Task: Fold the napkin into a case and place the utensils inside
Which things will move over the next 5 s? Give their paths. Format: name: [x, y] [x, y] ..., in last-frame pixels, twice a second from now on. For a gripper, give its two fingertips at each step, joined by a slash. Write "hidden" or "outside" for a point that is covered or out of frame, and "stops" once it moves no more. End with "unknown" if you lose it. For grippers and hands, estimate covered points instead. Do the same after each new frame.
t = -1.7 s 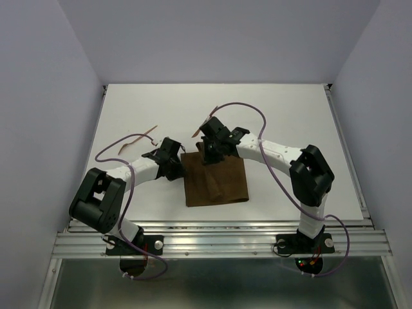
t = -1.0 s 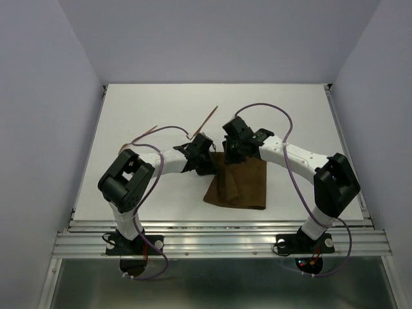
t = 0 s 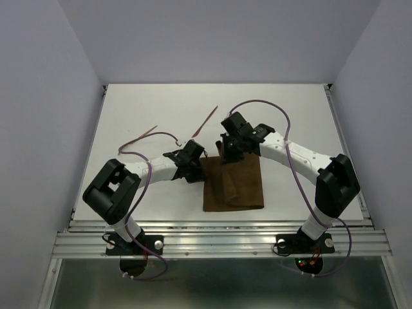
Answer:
brown cloth napkin: [233, 182] [232, 183] [231, 183] [229, 184] [227, 184] [224, 185] [225, 185] [225, 185] [224, 185] [223, 185] [221, 184]
robot's left gripper: [204, 179]/[204, 179] [204, 179]/[204, 179] [204, 179]/[204, 179] [204, 179]/[204, 179] [203, 179]/[203, 179] [192, 178]/[192, 178] [195, 179]/[195, 179] [197, 178]/[197, 178] [195, 178]/[195, 178] [182, 175]/[182, 175] [179, 174]/[179, 174]
robot's right gripper: [220, 163]/[220, 163] [214, 168]/[214, 168] [210, 173]/[210, 173] [208, 174]/[208, 174] [204, 176]/[204, 176] [200, 174]/[200, 174] [200, 174]/[200, 174] [202, 173]/[202, 173] [200, 177]/[200, 177] [199, 178]/[199, 178] [186, 187]/[198, 185]

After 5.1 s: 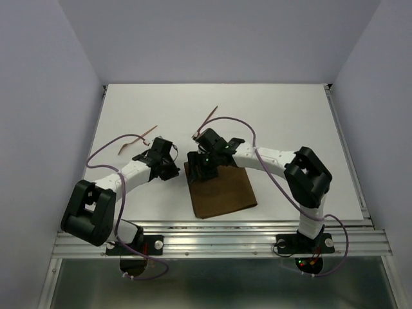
robot's left gripper: [177, 174]/[177, 174] [179, 174]/[192, 168] [188, 172]/[189, 172] [190, 171]/[190, 171] stops
robot's right gripper: [189, 182]/[200, 181] [234, 159]/[243, 161] [241, 167]/[246, 168] [232, 156]/[233, 156] [236, 157]/[237, 157] [239, 180]/[240, 180] [243, 189]/[244, 189] [248, 196]/[248, 196] [251, 196]/[252, 196] [244, 153]/[245, 153] [241, 152]/[242, 153]

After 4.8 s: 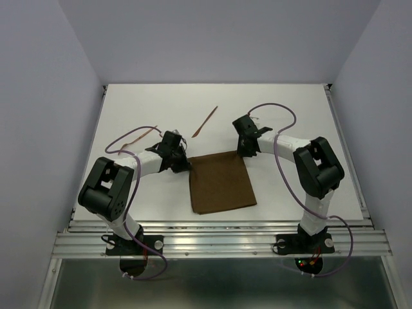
brown cloth napkin: [221, 182] [221, 181] [222, 180] [222, 178] [223, 174] [223, 171] [223, 171] [223, 171] [225, 169] [226, 168] [227, 167]
robot's left gripper: [191, 168]/[191, 168] [184, 166]/[189, 164] [189, 161]/[189, 160] [192, 158]/[192, 158] [191, 142]/[193, 141] [162, 140]/[165, 139] [161, 146]/[163, 145] [161, 149]/[164, 147] [161, 148]/[164, 147] [163, 149]/[165, 148] [167, 155]/[169, 154]
robot's right gripper: [242, 154]/[243, 154] [243, 146]/[245, 146] [232, 151]/[234, 151] [235, 146]/[236, 146] [232, 135]/[238, 134] [208, 191]/[216, 187] [204, 206]/[211, 202] [201, 200]/[206, 197] [204, 198]/[206, 197] [205, 193]/[205, 193] [217, 162]/[217, 162]

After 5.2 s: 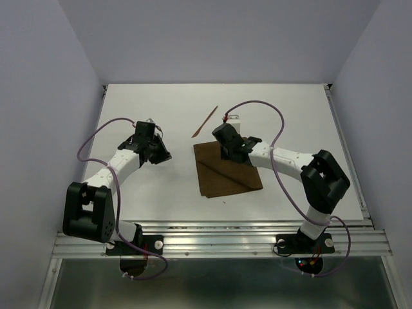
robot's left gripper: [168, 158]/[170, 156] [168, 159]/[171, 157] [169, 159]/[171, 158] [169, 159]/[171, 158] [170, 159]/[172, 158] [173, 158]/[175, 157] [195, 152]/[195, 152] [201, 149]/[201, 149] [203, 147]/[203, 147] [202, 147]/[202, 147] [207, 147]/[207, 147]
robot's right gripper: [227, 151]/[227, 151] [237, 145]/[237, 145] [238, 140]/[238, 140] [239, 140]/[239, 140] [240, 141]/[240, 141] [238, 141]/[244, 141] [251, 145]/[254, 145] [257, 169]/[258, 169] [257, 178]/[258, 178] [257, 177]/[257, 178] [254, 172]/[254, 172]

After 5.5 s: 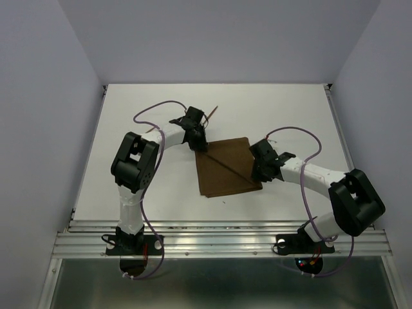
robot's left gripper: [206, 149]/[206, 149] [205, 144]/[205, 144] [201, 144]/[201, 144] [201, 146]/[201, 146] [199, 143]/[199, 143] [198, 142]/[198, 142] [197, 143]/[197, 143] [197, 146]/[197, 146] [206, 147]/[206, 147] [208, 148]/[208, 148] [206, 152]/[206, 152]
robot's right gripper: [254, 178]/[254, 178] [250, 169]/[250, 170] [248, 170]/[249, 170] [249, 171]/[250, 172] [248, 173]/[249, 174] [234, 166]/[235, 166] [223, 153]/[224, 153] [219, 157]/[220, 157] [242, 163]/[244, 164] [248, 172]/[250, 173] [246, 178]/[248, 178]

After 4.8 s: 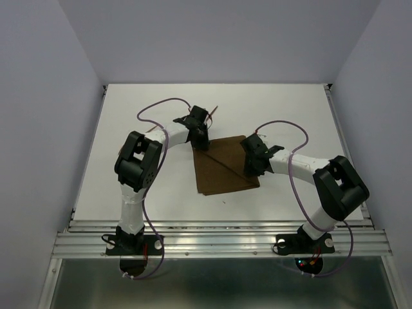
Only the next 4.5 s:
brown cloth napkin: [225, 165] [223, 170] [222, 171] [222, 171] [222, 171] [222, 171] [218, 171] [210, 170] [207, 169] [207, 169]
robot's left gripper: [208, 149]/[208, 149] [202, 153]/[202, 153] [194, 147]/[194, 147] [193, 150]/[193, 150] [193, 149]/[193, 149] [189, 141]/[189, 141] [187, 138]/[187, 138] [187, 142]/[189, 141] [212, 168]/[223, 170] [230, 192]/[233, 194]
robot's right gripper: [246, 173]/[248, 173] [245, 178]/[248, 179] [241, 170]/[243, 170] [223, 163]/[225, 163] [223, 165]/[224, 165] [257, 158]/[259, 159] [257, 179]/[258, 179] [233, 185]/[235, 185] [265, 163]/[267, 164] [268, 162]/[270, 164]

